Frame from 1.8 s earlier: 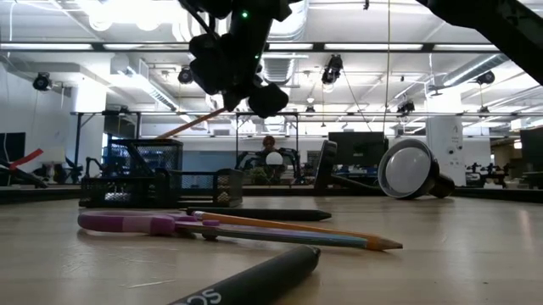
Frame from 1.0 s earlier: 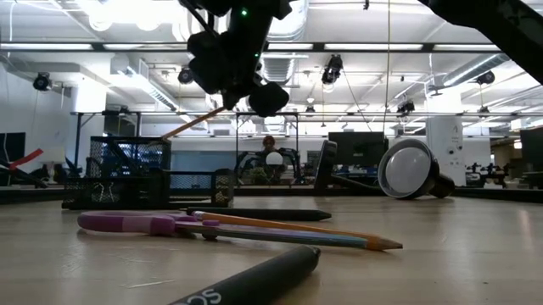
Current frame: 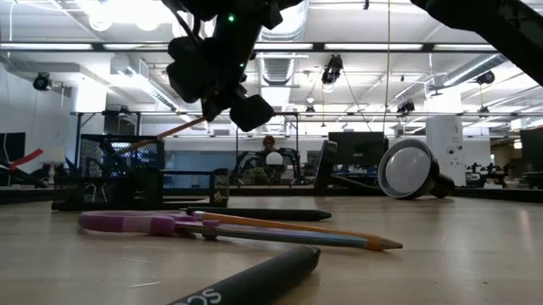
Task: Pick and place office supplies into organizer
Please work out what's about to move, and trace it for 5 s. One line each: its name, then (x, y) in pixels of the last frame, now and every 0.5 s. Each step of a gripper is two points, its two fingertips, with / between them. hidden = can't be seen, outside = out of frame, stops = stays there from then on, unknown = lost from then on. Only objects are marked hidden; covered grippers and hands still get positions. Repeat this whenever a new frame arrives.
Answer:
orange pencil: (161, 136) (148, 148) stops
black desk lamp: (387, 170) (387, 170) (387, 170) (387, 170) (387, 170) (387, 170) (387, 170) (387, 170) (388, 169) (397, 152) (389, 141)
robot's left gripper: outside outside outside outside outside/(1, 54) (21, 79)/(29, 63) (28, 82)/(37, 68) (20, 86)/(29, 72) (17, 86)/(26, 71) stops
robot's right gripper: (208, 119)/(207, 117) (189, 106)/(186, 100) (205, 92)/(203, 82) (315, 89)/(321, 87) (343, 113)/(349, 113) (335, 139)/(347, 140) (314, 142)/(334, 145) (319, 146)/(342, 147) (322, 171)/(331, 171) (336, 168)/(343, 163) (350, 194)/(352, 186)

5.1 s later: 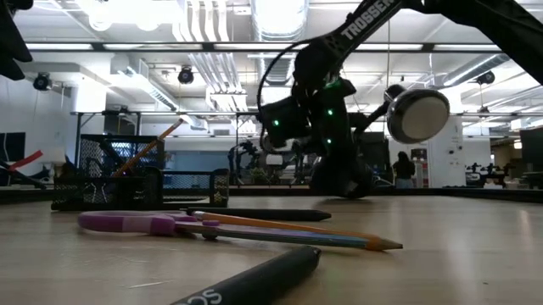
black desk lamp: (387, 138) (373, 136) (373, 129) (372, 123) (373, 113) (373, 103) (373, 103) (373, 103) (373, 103) (376, 102) (385, 99)
robot's right gripper: (346, 195)/(349, 187) (335, 201)/(337, 189) (338, 213)/(339, 194) (350, 212)/(343, 193) (344, 213)/(337, 200) (334, 199)/(333, 189) (280, 149)/(288, 149) (282, 85)/(294, 92) (287, 84)/(303, 90) (295, 98)/(309, 101) (326, 124)/(336, 123)

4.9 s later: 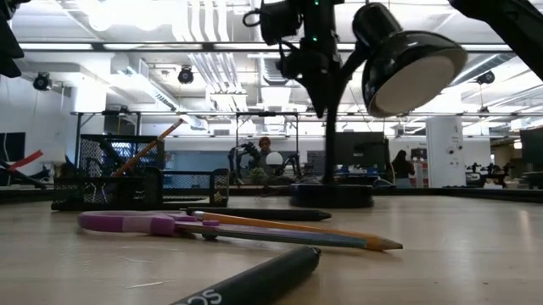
black desk lamp: (385, 99) (386, 99) (386, 99) (386, 99) (386, 99) (386, 99) (386, 99) (386, 99) (386, 100) (382, 104) (377, 110)
robot's left gripper: (11, 80)/(12, 64) (11, 80)/(12, 65) (11, 81)/(12, 65) (12, 84)/(12, 69) (16, 82)/(16, 67) (17, 82)/(15, 67) (16, 81)/(14, 67) (15, 80)/(13, 65) (12, 79)/(10, 63) (11, 78)/(9, 62) outside
robot's right gripper: (320, 120)/(331, 120) (325, 116)/(337, 115) (304, 72)/(323, 79) (313, 28)/(329, 39) outside outside/(495, 14) (431, 142)/(463, 149) (384, 206)/(415, 207) (347, 208)/(375, 208) (334, 219)/(361, 215) (331, 210)/(357, 206)

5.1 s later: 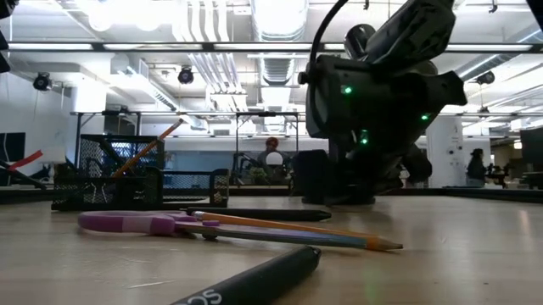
black desk lamp: (376, 111) (372, 115) (369, 119) (363, 121) (356, 121) stops
robot's right gripper: (331, 209)/(355, 204) (334, 206)/(356, 198) (342, 202)/(363, 193) (340, 198)/(360, 189) (294, 185)/(312, 176) (254, 156)/(273, 155) (171, 22)/(190, 50) (284, 164)/(287, 166) (273, 186)/(277, 186) (261, 208)/(266, 203) (264, 229)/(268, 220)

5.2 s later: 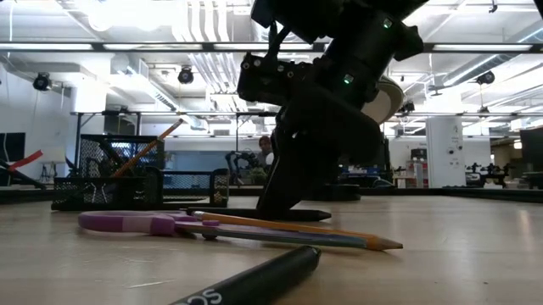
black pen: (258, 214) (260, 215) (249, 215) (143, 93) (115, 71) (123, 77) (122, 84) (120, 96) (117, 107) (111, 156) (110, 156)
robot's left gripper: outside outside outside outside (50, 45)/(51, 32) (79, 62)/(85, 49) (81, 92)/(88, 81) (84, 106)/(90, 95) (86, 114)/(93, 103) (87, 114)/(94, 103) (89, 105)/(95, 93)
robot's right gripper: (262, 227)/(262, 216) (270, 235)/(268, 231) (260, 238)/(260, 238) (155, 101)/(156, 102) (119, 68)/(119, 68) (126, 81)/(127, 82) (127, 78)/(128, 78) (125, 98)/(126, 99) (119, 110)/(120, 110) (120, 129)/(125, 130) (157, 128)/(164, 131)

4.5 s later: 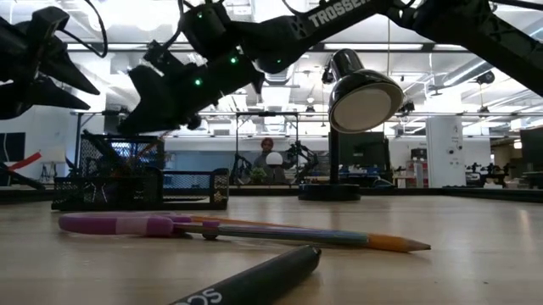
purple-handled scissors: (203, 229) (203, 229) (203, 229) (194, 229) (179, 230) stops
orange pencil: (306, 232) (306, 232) (306, 232) (298, 232) (283, 232) (272, 213) (263, 188) (253, 164) (184, 189) (201, 208) (210, 211)
robot's left gripper: (87, 114)/(94, 103) (89, 105)/(95, 93) (101, 48)/(102, 30) (73, 53)/(69, 29) (72, 23)/outside (69, 25)/outside (69, 29)/(61, 1) (68, 40)/(61, 14) (83, 19)/outside (62, 74)/(62, 58) (57, 100)/(59, 85)
robot's right gripper: (120, 129)/(125, 130) (157, 128)/(164, 131) (258, 149)/(257, 157) (226, 224)/(249, 221) (198, 187)/(226, 189) (205, 241)/(232, 235) (230, 253)/(231, 252) (185, 169)/(186, 170) (133, 47)/(133, 47) (220, 149)/(220, 149) (256, 196)/(261, 197)

